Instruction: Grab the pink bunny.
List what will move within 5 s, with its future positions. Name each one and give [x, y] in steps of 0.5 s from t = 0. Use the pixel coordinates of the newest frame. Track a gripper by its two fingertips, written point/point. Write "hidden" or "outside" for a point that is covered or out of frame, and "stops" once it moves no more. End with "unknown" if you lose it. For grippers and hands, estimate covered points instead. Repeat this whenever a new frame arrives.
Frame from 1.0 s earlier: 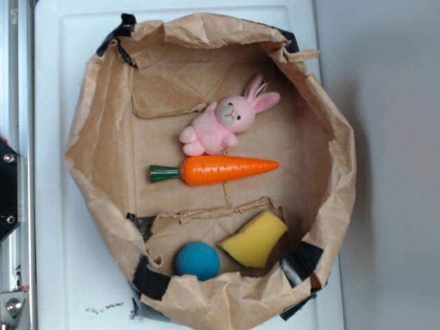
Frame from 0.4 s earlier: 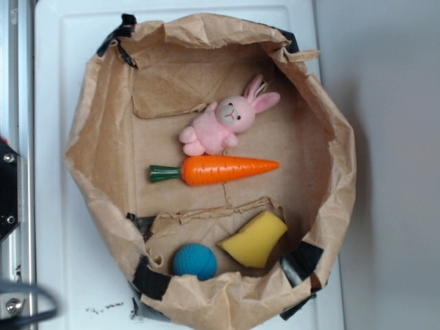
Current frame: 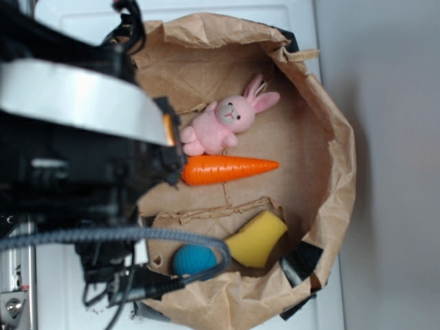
pink plush bunny: [225, 122] [225, 122] [225, 122] hidden [225, 122] [225, 122] [229, 121] [219, 124] [199, 131] stops
orange toy carrot: [214, 170] [214, 170] [214, 170] [214, 170] [214, 170] [214, 170] [208, 167] [203, 170] [201, 179] stops
robot's right gripper: [121, 149]/[135, 254] [121, 149]/[135, 253] [182, 142]/[203, 230] [220, 138]/[246, 208] [242, 126]/[271, 186] [243, 125]/[272, 185] [257, 116]/[283, 168] [261, 125]/[281, 161] [239, 141]/[250, 160] [231, 148]/[240, 168] [234, 121]/[254, 167]

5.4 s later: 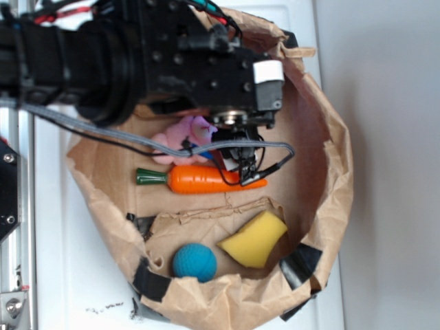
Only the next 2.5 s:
pink plush bunny: [199, 132] [188, 133] [176, 129] [175, 128] [176, 129] [159, 140]
orange toy carrot: [201, 179] [200, 178] [192, 180] [189, 177] [189, 175] [185, 177]
robot's right gripper: [223, 104]/[246, 162] [223, 95]/[237, 154] [203, 105]/[214, 162] [206, 107]/[214, 154] [213, 118]/[220, 150] [206, 129]/[212, 152]

